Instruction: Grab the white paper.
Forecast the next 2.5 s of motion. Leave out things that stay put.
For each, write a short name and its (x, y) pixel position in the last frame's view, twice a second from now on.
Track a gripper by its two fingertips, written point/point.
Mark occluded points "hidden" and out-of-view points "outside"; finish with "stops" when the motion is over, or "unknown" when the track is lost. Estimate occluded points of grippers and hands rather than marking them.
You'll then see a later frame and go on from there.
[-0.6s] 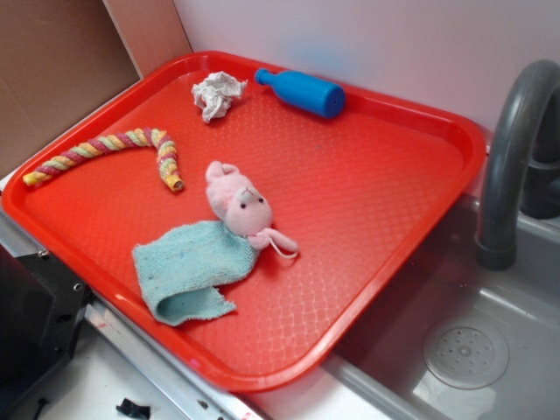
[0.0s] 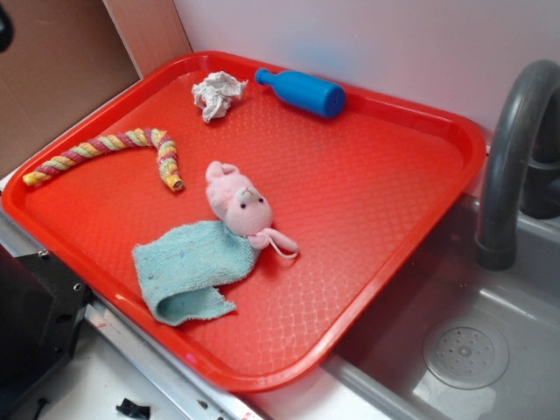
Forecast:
robot's right gripper: outside/(3, 32) (33, 23)/(97, 10) (125, 50)/(186, 42) (173, 78)/(228, 73) (199, 101)/(250, 103) (216, 107)/(244, 108)

